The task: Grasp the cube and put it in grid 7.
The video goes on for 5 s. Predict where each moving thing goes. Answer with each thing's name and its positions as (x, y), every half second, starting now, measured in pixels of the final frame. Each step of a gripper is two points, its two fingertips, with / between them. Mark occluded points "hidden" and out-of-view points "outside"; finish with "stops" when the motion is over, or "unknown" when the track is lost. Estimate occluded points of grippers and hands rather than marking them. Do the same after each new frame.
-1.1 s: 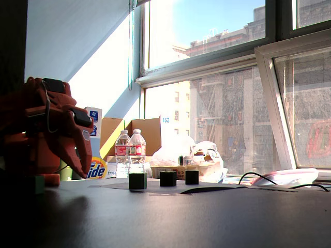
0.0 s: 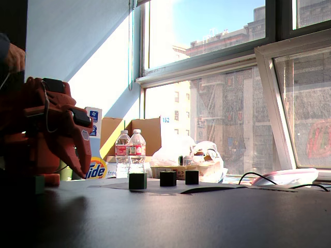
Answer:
green cube: (34, 185) (34, 185) (34, 185) (30, 185) (26, 185) (74, 150) (134, 105) (159, 146) (171, 164) (171, 172) (170, 177)
orange robot gripper: (84, 178)/(86, 174) (83, 178)/(85, 174) (82, 165)/(84, 162) (49, 178)/(64, 175) (16, 191)/(43, 188) (63, 159)/(86, 153) (129, 116)/(144, 106) (155, 154)/(162, 147) (165, 170)/(172, 165) (163, 176)/(172, 172) (146, 156)/(154, 153)

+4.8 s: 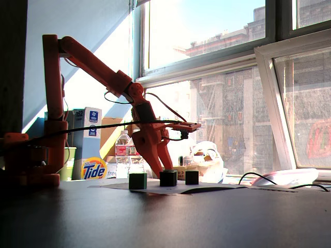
orange robot gripper: (161, 179)/(171, 176) (125, 123)/(130, 119) (86, 125)/(88, 122) (77, 172)/(79, 168) stops

